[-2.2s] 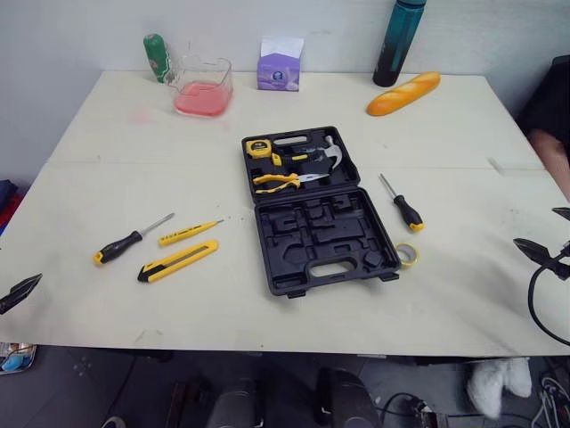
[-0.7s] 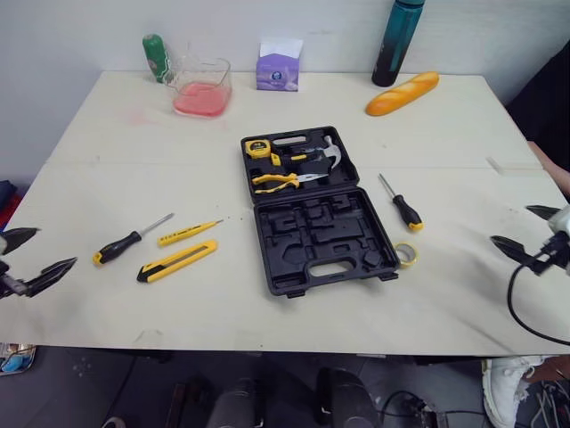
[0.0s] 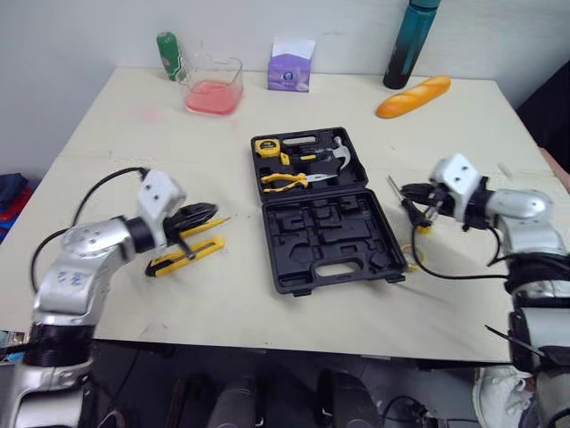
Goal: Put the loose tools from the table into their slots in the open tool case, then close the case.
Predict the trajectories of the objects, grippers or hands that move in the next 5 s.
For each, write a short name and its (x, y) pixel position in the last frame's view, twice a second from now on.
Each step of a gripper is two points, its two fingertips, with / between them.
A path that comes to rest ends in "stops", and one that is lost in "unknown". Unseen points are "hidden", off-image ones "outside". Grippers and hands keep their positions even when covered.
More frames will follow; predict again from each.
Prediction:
black tool case: (322, 211) (320, 211) (319, 211) (318, 213) (315, 232) (312, 247) (310, 258) (310, 258) (310, 258) (304, 258) (305, 258)
left gripper: (215, 205)/(218, 210) (242, 208)/(245, 212) (256, 207)/(258, 211) (258, 203)/(260, 208) (255, 216)/(255, 221) (253, 226)/(253, 231) (232, 234)/(233, 238) (134, 241)/(136, 245) (37, 249)/(40, 251) outside (31, 284)/(36, 285)
right gripper: (403, 186)/(400, 191) (375, 179)/(373, 183) (370, 184)/(368, 188) (367, 190)/(366, 195) (366, 210)/(365, 215) (367, 227)/(366, 232) (382, 239)/(378, 247) (451, 234)/(434, 254) (521, 229)/(490, 262) (568, 254)/(531, 277) (500, 226)/(472, 259)

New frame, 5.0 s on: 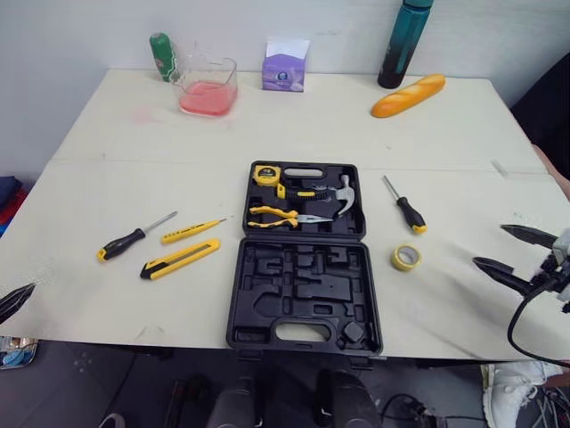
black tool case: (305, 258) (307, 258) (308, 258) (309, 258) (310, 258) (311, 258) (313, 258) (315, 258) stops
black and yellow flathead screwdriver: (134, 238) (136, 235) (138, 235) (139, 234) (141, 234) (142, 217) (180, 216) (274, 237) (300, 247) (301, 251) (301, 253)
black and yellow Phillips screwdriver: (406, 207) (410, 208) (411, 208) (412, 209) (413, 210) (415, 210) (417, 211) (421, 212) stops
left gripper: (31, 284)/(36, 285) (45, 235)/(75, 265) (73, 235)/(97, 259) (102, 235)/(118, 253) (131, 235)/(140, 247) (132, 219)/(140, 233) (168, 216)/(173, 231) (256, 231)/(257, 248) (287, 242)/(285, 256) (290, 246)/(287, 259) (294, 246)/(289, 262)
right gripper: (500, 226)/(472, 259) (423, 216)/(406, 259) (413, 220)/(398, 266) (403, 224)/(390, 273) (394, 227)/(382, 280) (390, 225)/(380, 277) (392, 226)/(381, 276) (402, 233)/(388, 279) (410, 242)/(395, 287) (415, 247)/(399, 292) (417, 253)/(401, 297)

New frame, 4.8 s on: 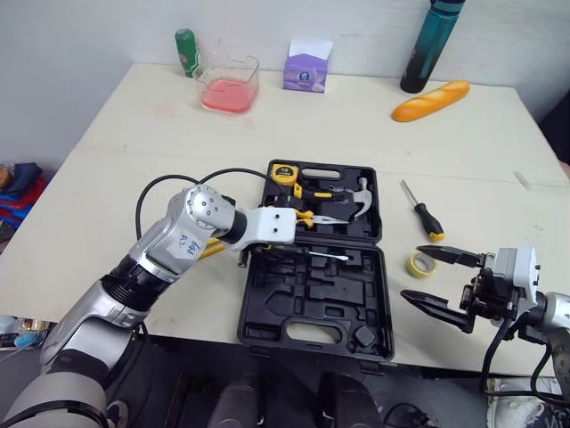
left gripper: (290, 247)/(286, 260) (299, 244)/(295, 264) (289, 239)/(283, 259) (297, 242)/(296, 252) (303, 245)/(303, 250) (305, 247)/(305, 253) (306, 249)/(306, 256) (290, 238)/(289, 251) (147, 224)/(172, 248) (31, 241)/(77, 257) (60, 231)/(103, 251)
right gripper: (416, 248)/(400, 292) (418, 259)/(403, 305) (419, 259)/(403, 303) (423, 252)/(406, 295) (424, 251)/(406, 293) (424, 252)/(405, 294) (422, 247)/(402, 289) (438, 240)/(414, 278) (499, 250)/(487, 265) outside (553, 238)/(503, 249)

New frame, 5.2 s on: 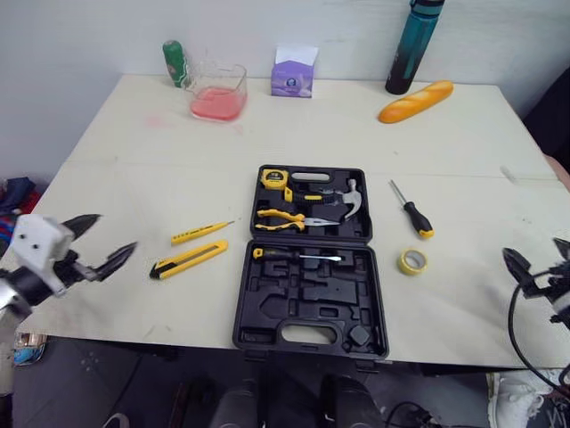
black and yellow Phillips screwdriver: (413, 211) (417, 211) (417, 211) (418, 211) (395, 226) (367, 244) (340, 262) (332, 267) (330, 269) stops
left gripper: (101, 215)/(138, 243) (188, 202)/(206, 243) (239, 210)/(249, 259) (250, 209)/(261, 260) (246, 219)/(256, 270) (239, 232)/(247, 283) (231, 245)/(237, 295) (230, 252)/(235, 302) (229, 257)/(235, 306) stops
right gripper: (553, 238)/(503, 249) (478, 214)/(441, 226) (456, 212)/(420, 224) (429, 215)/(411, 224) (402, 228)/(390, 237) (374, 243)/(366, 253) (347, 257)/(342, 269) (336, 261)/(332, 273) (329, 262)/(326, 275) (322, 262)/(320, 276) (324, 261)/(322, 272)

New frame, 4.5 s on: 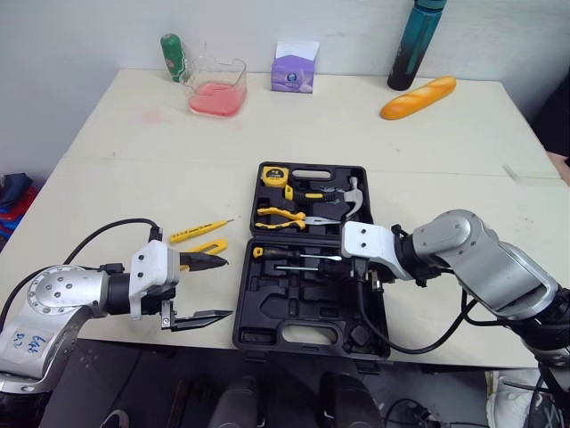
yellow voltage tester pen: (200, 231) (200, 231) (200, 231) (199, 231) (199, 231) (199, 231) (200, 231) (201, 231) (194, 233) stops
left gripper: (229, 262)/(234, 311) (229, 261)/(234, 310) (228, 259)/(234, 309) (229, 258)/(235, 308) (231, 258)/(237, 307) (229, 260)/(235, 309) (192, 246)/(203, 292) (114, 232)/(131, 270) (57, 246)/(66, 273) (0, 260)/(2, 276) (51, 233)/(86, 263)
right gripper: (322, 262)/(320, 276) (324, 261)/(322, 272) (326, 261)/(325, 268) (324, 262)/(323, 267) (317, 265)/(316, 271) (315, 266)/(314, 273) (362, 245)/(354, 261) (433, 210)/(415, 237) outside outside (507, 225)/(473, 260)

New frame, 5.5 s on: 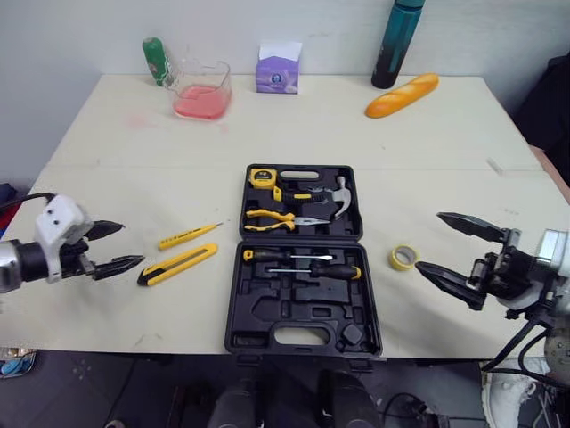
yellow voltage tester pen: (189, 236) (192, 233) (200, 230) (203, 228) (223, 230) (269, 261) (283, 275) (287, 277) stops
left gripper: (125, 226)/(145, 257) (167, 217)/(186, 243) (188, 220)/(200, 238) (197, 224)/(203, 236) (217, 225)/(220, 239) (258, 254)/(255, 270) (274, 266)/(269, 282) (278, 268)/(273, 283) (281, 270)/(276, 284) (289, 247)/(281, 273) (279, 235)/(279, 262)
right gripper: (436, 214)/(414, 264) (410, 227)/(392, 277) (407, 228)/(390, 278) (406, 230)/(389, 280) (410, 226)/(392, 275) (412, 225)/(395, 274) (401, 230)/(388, 281) (399, 235)/(386, 286) (398, 241)/(386, 292) (400, 243)/(387, 293) (403, 245)/(389, 294)

